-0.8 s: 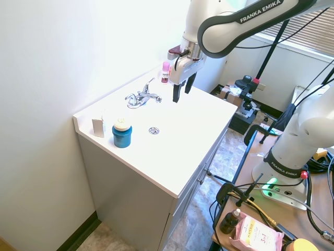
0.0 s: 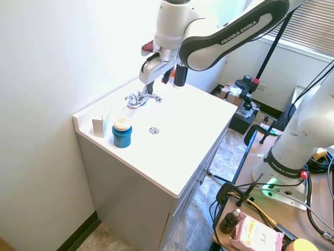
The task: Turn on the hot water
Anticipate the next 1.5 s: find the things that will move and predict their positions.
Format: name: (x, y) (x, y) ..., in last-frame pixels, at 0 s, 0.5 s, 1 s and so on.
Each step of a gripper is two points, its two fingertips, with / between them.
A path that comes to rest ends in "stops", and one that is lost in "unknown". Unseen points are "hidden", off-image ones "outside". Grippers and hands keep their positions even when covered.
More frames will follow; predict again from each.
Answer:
white robot gripper with black fingers: (150, 94)/(164, 84) (132, 93)/(147, 81) (128, 100)/(142, 88) (138, 100)/(153, 90)

